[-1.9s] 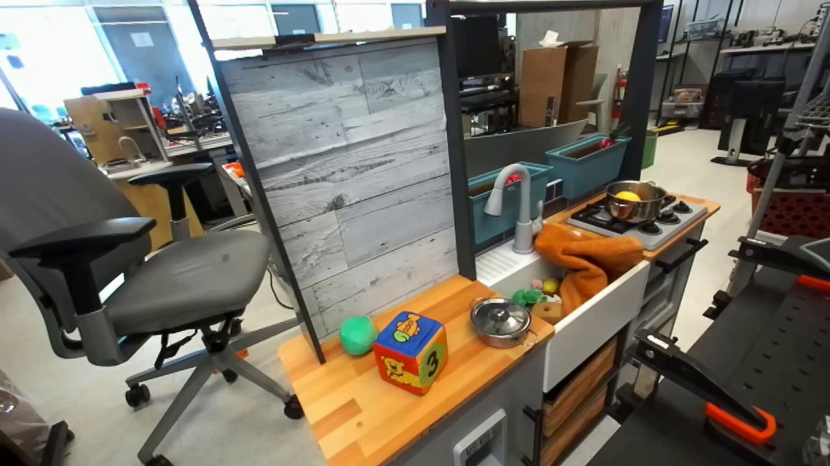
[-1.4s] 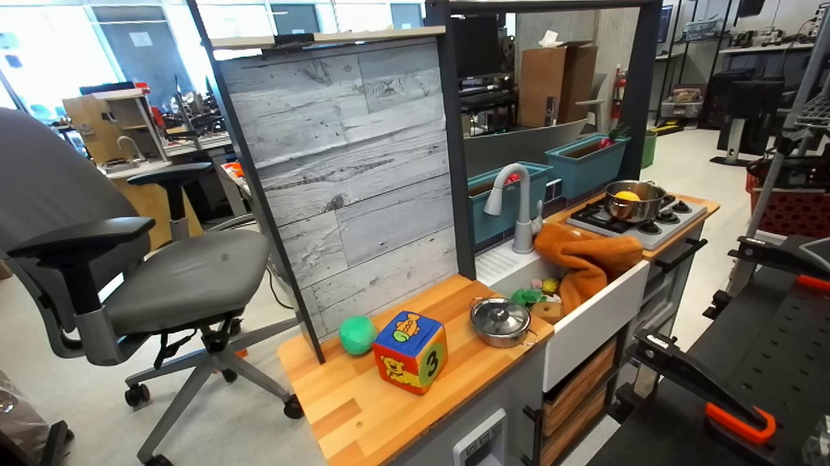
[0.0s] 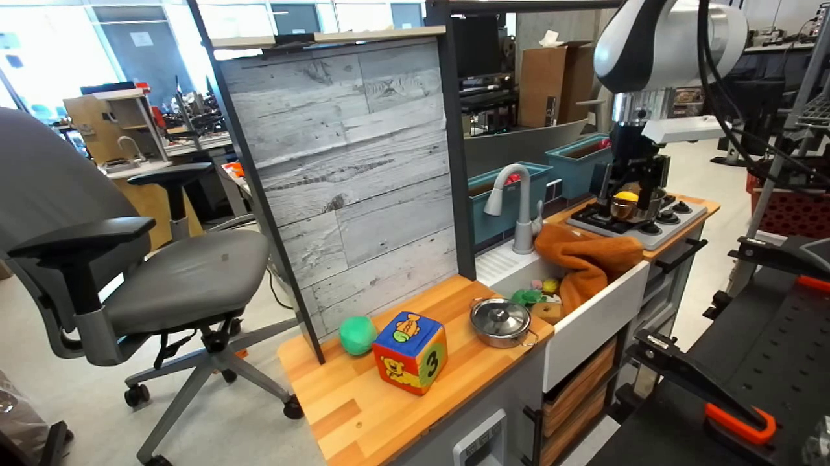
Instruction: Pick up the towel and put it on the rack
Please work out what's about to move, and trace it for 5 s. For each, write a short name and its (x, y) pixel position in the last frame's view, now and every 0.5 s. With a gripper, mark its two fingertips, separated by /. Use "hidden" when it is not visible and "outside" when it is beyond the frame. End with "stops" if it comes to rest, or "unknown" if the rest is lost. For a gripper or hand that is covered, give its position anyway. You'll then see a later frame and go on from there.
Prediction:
gripper: (641, 210)/(605, 216) (630, 240)/(596, 249) (592, 228)/(564, 239) (589, 236)/(560, 245) (584, 243)/(560, 247) (577, 248)/(570, 248) (582, 254)/(582, 254) (631, 266)/(617, 269) (624, 244)/(600, 255) (604, 239)/(579, 248) (590, 244)/(561, 249)

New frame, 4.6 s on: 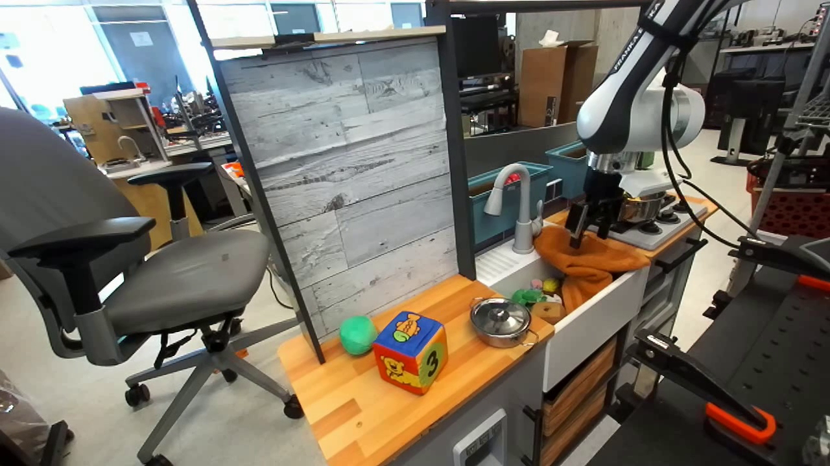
gripper: (601, 239)/(575, 247) (587, 246)/(558, 251) (576, 256)/(545, 259) (563, 260)/(550, 261) (559, 256)/(559, 256) (584, 244)/(583, 244) (593, 217)/(592, 217) (589, 149)/(589, 149) (645, 42)/(642, 40) (687, 17)/(661, 1) (625, 109)/(586, 96)

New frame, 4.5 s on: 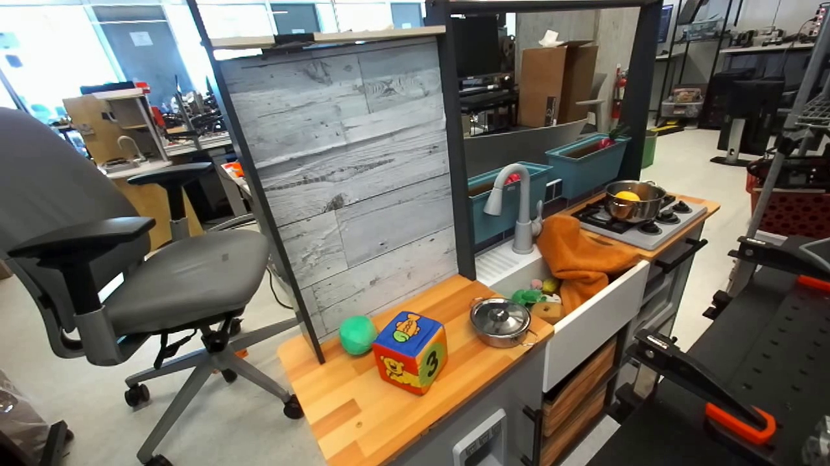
orange towel: (584, 258) (584, 258) (584, 258) (584, 258) (584, 259) (584, 260) (590, 248) (594, 218) (581, 140) hidden hidden
gripper: (684, 22)/(656, 5) (622, 115)/(583, 103) (605, 191)/(569, 187) (587, 232)/(554, 231) (573, 240)/(543, 241) (558, 238)/(546, 239) (573, 227)/(572, 228) (592, 169)/(590, 168) (588, 55)/(587, 54) outside outside

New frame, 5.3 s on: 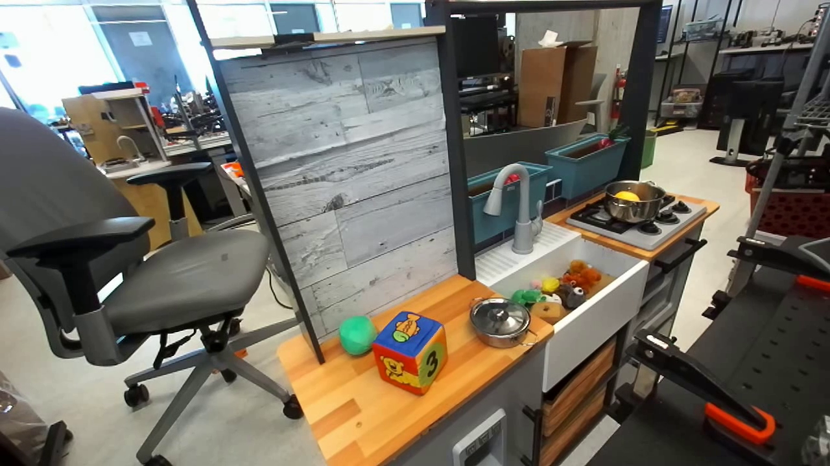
orange towel: hidden hidden hidden hidden (533, 12) (605, 9) (679, 24) (622, 10) (573, 10) (558, 19) (559, 32)

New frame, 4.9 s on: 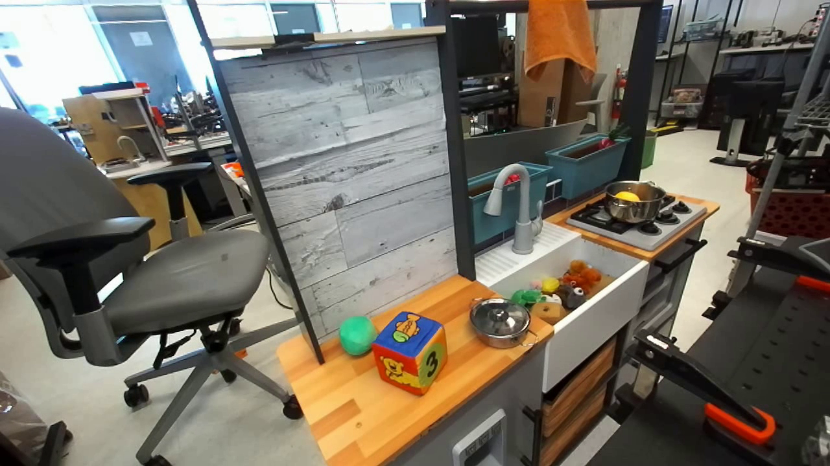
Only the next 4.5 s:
gripper: outside outside (558, 6)/(556, 6) (562, 14)/(561, 13) (564, 9)/outside (567, 5)/outside (567, 5)/outside (576, 1)/outside outside (604, 1)/outside

